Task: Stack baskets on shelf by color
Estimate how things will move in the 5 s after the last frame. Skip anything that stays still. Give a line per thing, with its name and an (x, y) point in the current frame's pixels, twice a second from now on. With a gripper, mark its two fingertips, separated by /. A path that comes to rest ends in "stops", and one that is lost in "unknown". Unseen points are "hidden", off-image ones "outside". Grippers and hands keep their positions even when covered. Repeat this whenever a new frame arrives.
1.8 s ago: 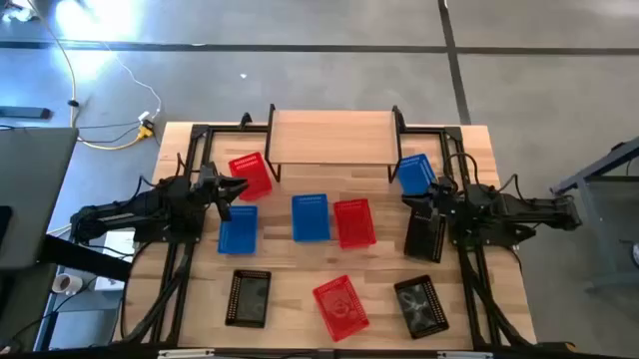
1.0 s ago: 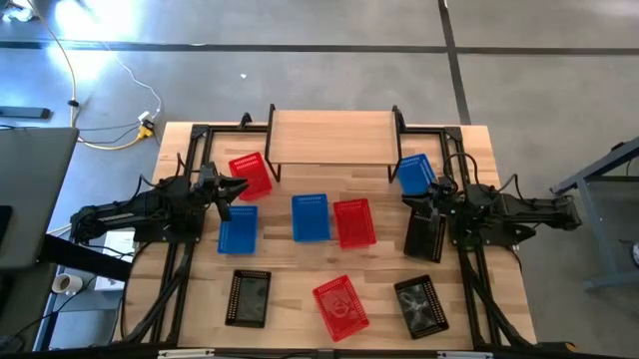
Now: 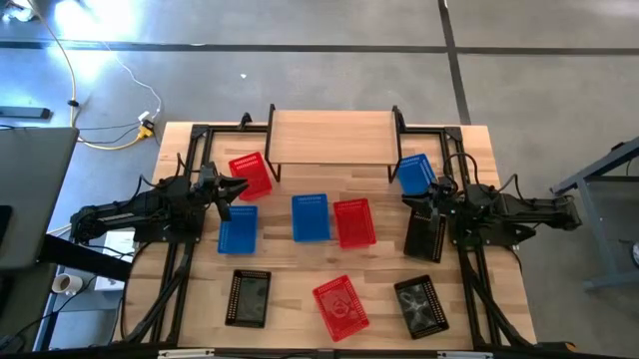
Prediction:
robot's right gripper: (401, 200)/(401, 198) (401, 200)/(401, 198) (401, 200)/(401, 197) (402, 196)/(402, 194) (421, 163)/(421, 161) (451, 135)/(453, 134) (447, 141)/(449, 140) (445, 156)/(448, 156) (438, 158)/(442, 158) (437, 157)/(447, 156) (432, 162)/(442, 162)

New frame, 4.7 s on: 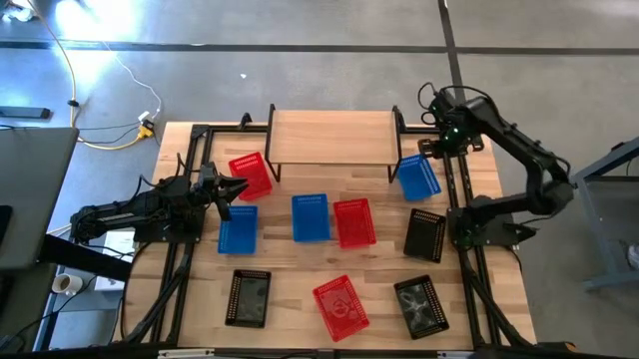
robot's right gripper: (436, 159)/(446, 158) (431, 165)/(440, 164) (427, 167)/(437, 166) (419, 165)/(428, 164) (412, 154)/(420, 152) (422, 148)/(429, 144) (422, 150)/(424, 142) (415, 156)/(415, 148) (414, 158)/(415, 150) (415, 161)/(416, 155) (424, 161)/(424, 161)

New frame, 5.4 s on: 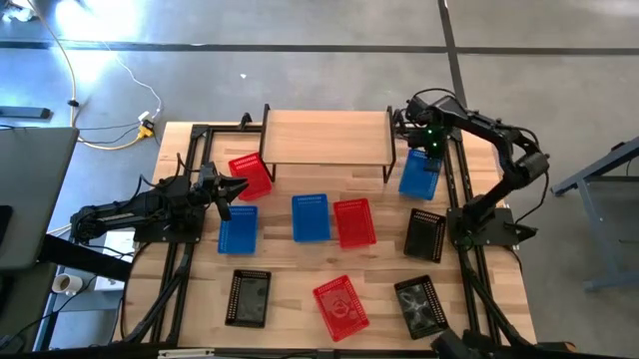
blue plastic basket: (420, 174) (421, 165) (423, 155) (428, 137) (421, 108) (397, 92) (379, 91) (370, 112) (363, 125) (371, 129) (375, 133)
robot's right gripper: (436, 158)/(436, 158) (444, 150)/(444, 150) (445, 147)/(445, 147) (452, 125)/(452, 125) (455, 89)/(455, 89) (422, 60)/(422, 60) (397, 95)/(397, 95) (382, 107)/(382, 107) (379, 109)/(379, 109) (385, 119)/(385, 119) (387, 116)/(387, 116)

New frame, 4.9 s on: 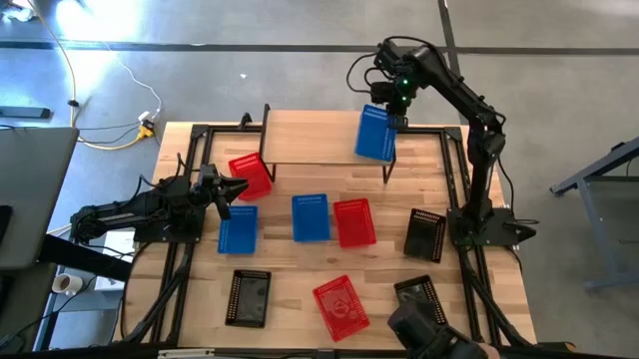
robot's right gripper: (388, 117)/(388, 117) (386, 117)/(386, 113) (371, 125)/(371, 122) (361, 152)/(362, 148) (365, 156)/(366, 152) (364, 158)/(365, 154) (364, 159)/(365, 155) (363, 158)/(364, 155) (364, 155)/(366, 151) stops

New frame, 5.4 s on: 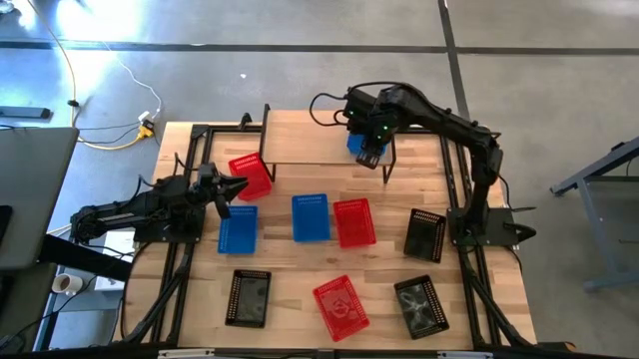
robot's left gripper: (247, 179)/(249, 182) (241, 166)/(243, 171) (247, 173)/(249, 178) (251, 181)/(253, 188) (253, 196)/(255, 204) (244, 234)/(244, 241) (241, 257)/(240, 264) (243, 286)/(241, 294) (224, 312)/(222, 319) (220, 293)/(225, 297) (224, 286)/(230, 290)

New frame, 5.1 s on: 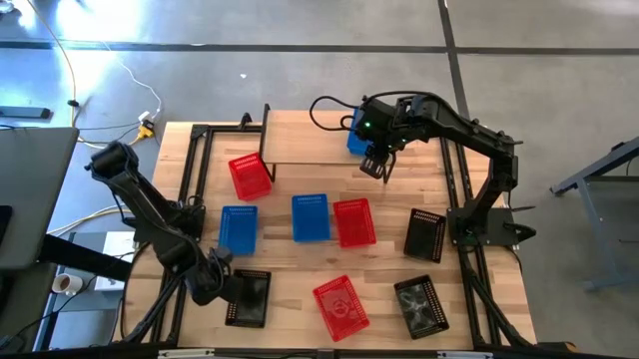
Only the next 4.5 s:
black plastic basket: (248, 298) (247, 299) (250, 302) (268, 281) (282, 229) (289, 181) (287, 141) (285, 129) (284, 118) (286, 126)
robot's left gripper: (225, 288)/(232, 292) (228, 291)/(234, 294) (237, 295)/(238, 295) (260, 271)/(260, 271) (275, 222)/(275, 222) (277, 173)/(277, 173) (272, 138)/(272, 138) (265, 115)/(265, 115) (268, 110)/(269, 110) (271, 123)/(271, 123)
robot's right gripper: (369, 154)/(373, 146) (368, 154)/(372, 146) (368, 154)/(372, 146) (368, 153)/(371, 145) (368, 153)/(370, 144) (368, 146)/(370, 138) (370, 140)/(374, 131) (373, 134)/(377, 126) stops

